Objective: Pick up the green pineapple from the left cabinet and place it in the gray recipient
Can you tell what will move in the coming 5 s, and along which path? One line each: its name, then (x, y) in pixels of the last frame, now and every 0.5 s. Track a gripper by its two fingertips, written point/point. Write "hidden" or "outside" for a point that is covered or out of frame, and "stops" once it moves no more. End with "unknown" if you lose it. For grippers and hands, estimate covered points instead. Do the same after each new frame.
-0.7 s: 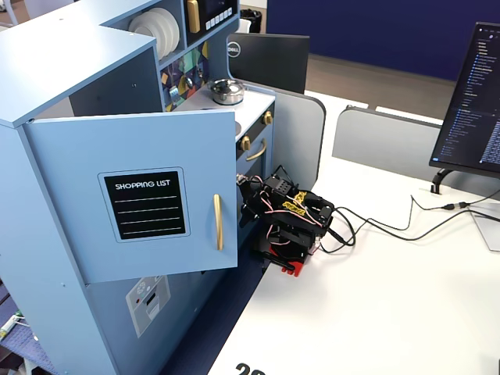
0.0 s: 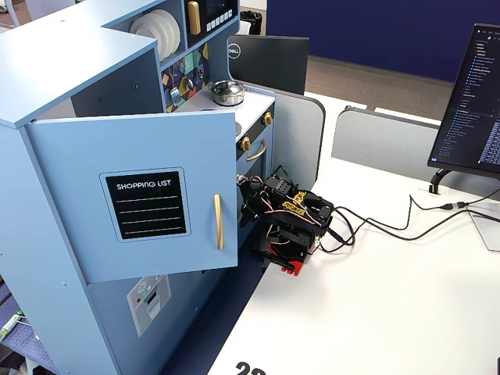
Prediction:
black robot gripper: (241, 227)/(238, 225) (233, 224)/(229, 218) (225, 221)/(219, 212) (213, 219)/(205, 206) (193, 222)/(186, 208) (180, 219)/(177, 210) (188, 214)/(184, 206) (199, 208)/(196, 200) (204, 165)/(201, 158) (209, 123)/(206, 116) (203, 133)/(196, 126)

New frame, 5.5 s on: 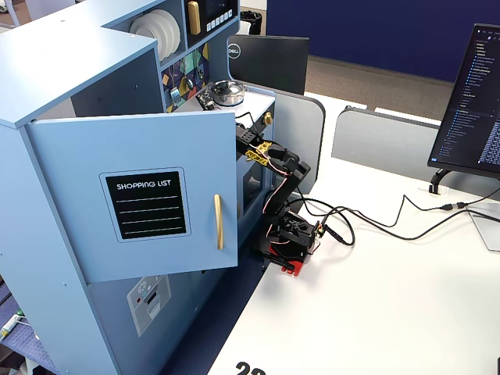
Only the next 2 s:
black robot gripper: (197, 144)/(185, 136) (218, 166)/(211, 160) (235, 199)/(232, 196) (239, 225)/(237, 223) (241, 227)/(239, 225)

